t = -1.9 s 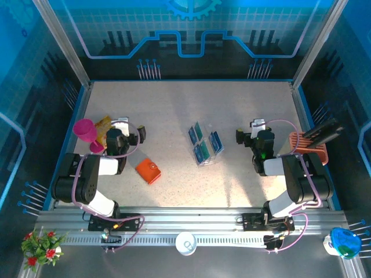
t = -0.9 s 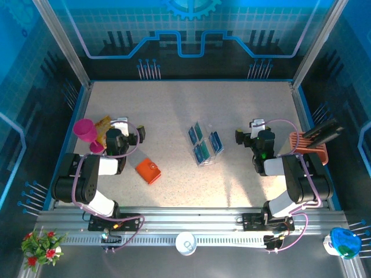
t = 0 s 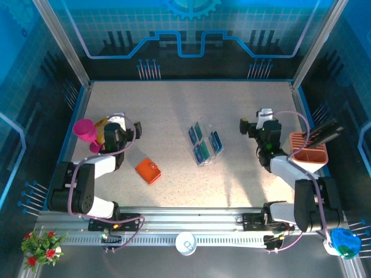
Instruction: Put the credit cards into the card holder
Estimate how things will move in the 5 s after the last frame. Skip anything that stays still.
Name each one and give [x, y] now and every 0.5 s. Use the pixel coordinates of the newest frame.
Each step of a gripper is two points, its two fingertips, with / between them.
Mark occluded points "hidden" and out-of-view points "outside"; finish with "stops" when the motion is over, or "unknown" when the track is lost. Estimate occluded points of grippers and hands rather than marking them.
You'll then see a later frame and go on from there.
orange card holder wallet: [148, 171] [148, 171] [148, 171] [148, 171] [148, 171] [148, 171] [148, 171] [148, 171] [148, 171] [147, 171] [155, 160]
clear acrylic stand with credit cards: [205, 144] [205, 144] [205, 144] [205, 144] [204, 141] [200, 124] [199, 121] stops
robot's left gripper: [116, 125]/[136, 123] [119, 108]/[140, 104] [125, 124]/[146, 117] [126, 131]/[146, 123] [131, 133]/[151, 125] [134, 132]/[153, 125] [133, 132]/[152, 124] [132, 136]/[151, 127] [130, 139]/[149, 131] [130, 141]/[149, 132] [132, 141]/[150, 132]
robot's right gripper: [245, 119]/[266, 119] [240, 108]/[256, 114] [213, 157]/[226, 156] [200, 173]/[214, 173] [194, 162]/[208, 162] [186, 140]/[197, 142] [178, 151]/[188, 151] [166, 171]/[172, 171] [159, 173]/[164, 173] [156, 172]/[159, 172] [156, 171]/[156, 171]

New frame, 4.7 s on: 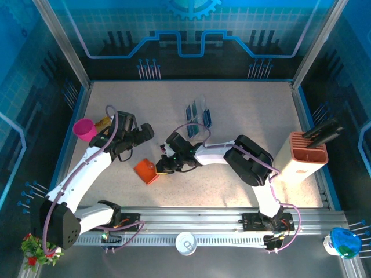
orange card holder wallet: [147, 171] [160, 152] [174, 133] [180, 121] [179, 117] [178, 113] [176, 113] [179, 116] [182, 118] stops
robot's left gripper: [130, 141]/[149, 132] [135, 139]/[153, 130] [144, 126]/[158, 113] [160, 123]/[169, 110] [168, 115]/[173, 104] [172, 112]/[175, 104] [174, 110]/[175, 108] [177, 112]/[178, 111] [181, 115]/[182, 114] stops
robot's right gripper: [157, 172]/[158, 173] [157, 164]/[158, 164] [182, 128]/[183, 129] [188, 124]/[189, 124] [187, 116]/[187, 116] [186, 116]/[186, 116] [185, 116]/[186, 118] [201, 112]/[205, 115] [192, 125]/[199, 125] [186, 119]/[194, 120] [187, 122]/[194, 122]

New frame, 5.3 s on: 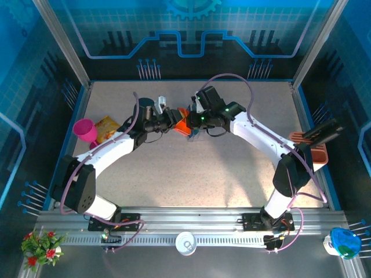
orange card holder wallet: [182, 121] [185, 124] [184, 121] [183, 118] [182, 120] [182, 121] [186, 115] [187, 110] [187, 106] [187, 103] [188, 102]
robot's left gripper: [183, 117]/[184, 116] [184, 120]/[185, 119] [181, 112]/[182, 111] [182, 114]/[183, 113] [182, 116]/[183, 115] [182, 119]/[183, 118] [185, 109]/[186, 108] [185, 102]/[185, 101] [185, 98]/[185, 97] stops
robot's right gripper: [189, 123]/[192, 123] [199, 129]/[199, 129] [209, 131]/[213, 132] [190, 116]/[198, 117] [188, 120]/[191, 120] [191, 125]/[191, 125] [209, 137]/[209, 137] [208, 121]/[216, 125] [196, 100]/[203, 105] [199, 108]/[203, 112] [198, 104]/[201, 107]

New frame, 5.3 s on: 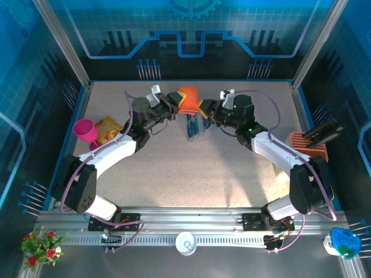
orange card holder wallet: [188, 101] [188, 100] [188, 99] [188, 98] [187, 97] [188, 108] [193, 126] [194, 138] [194, 149] [192, 155] [191, 156]
robot's left gripper: [185, 96]/[185, 95] [186, 95]/[186, 94] [185, 94]/[185, 92] [185, 93]/[185, 92] [185, 94]/[185, 92] [185, 103]/[186, 90] [173, 114]/[184, 103] [178, 130]/[197, 126] [171, 140]/[192, 141] [163, 150]/[183, 154] [158, 155]/[178, 160]
robot's right gripper: [197, 105]/[199, 108] [198, 105]/[199, 108] [198, 104]/[198, 108] [195, 103]/[195, 107] [193, 99]/[193, 101] [194, 108]/[194, 108] [201, 128]/[201, 128] [201, 142]/[201, 143] [202, 147]/[202, 148] [201, 153]/[201, 153] [201, 152]/[202, 156]

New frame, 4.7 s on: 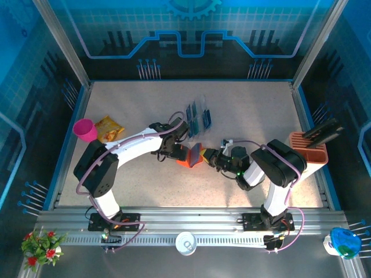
robot's left gripper: [161, 152]/[181, 157] [159, 154]/[178, 159] [159, 153]/[179, 158] [160, 153]/[179, 158] [158, 156]/[177, 160] [157, 159]/[177, 163] [172, 148]/[192, 147] [195, 145]/[211, 138] [184, 157]/[201, 150] [179, 158]/[197, 155] [178, 159]/[196, 157]
robot's right gripper: [201, 153]/[201, 153] [203, 151]/[206, 155] [212, 145]/[216, 148] [200, 152]/[202, 152] [200, 156]/[202, 156] [202, 161]/[204, 162] [202, 163]/[204, 163] [203, 162]/[205, 163] [205, 165]/[206, 165] [205, 159]/[206, 160] [202, 156]/[204, 157]

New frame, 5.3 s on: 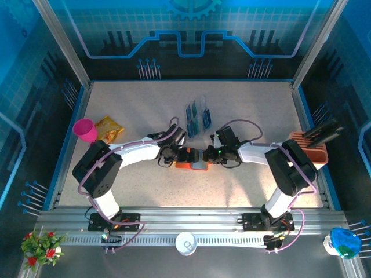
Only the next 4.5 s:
robot's left gripper: [177, 160]/[195, 160] [176, 160]/[194, 161] [175, 161]/[191, 162] [175, 161]/[189, 162] [174, 160]/[190, 162] [175, 157]/[192, 159] [175, 158]/[192, 161] [175, 158]/[188, 161] stops
robot's right gripper: [203, 159]/[205, 159] [199, 158]/[200, 158] [198, 157]/[200, 158] [197, 151]/[203, 153] [202, 154]/[204, 155] [203, 156]/[205, 157] [198, 156]/[199, 157] [195, 154]/[200, 156] [197, 151]/[203, 153] [194, 150]/[199, 152]

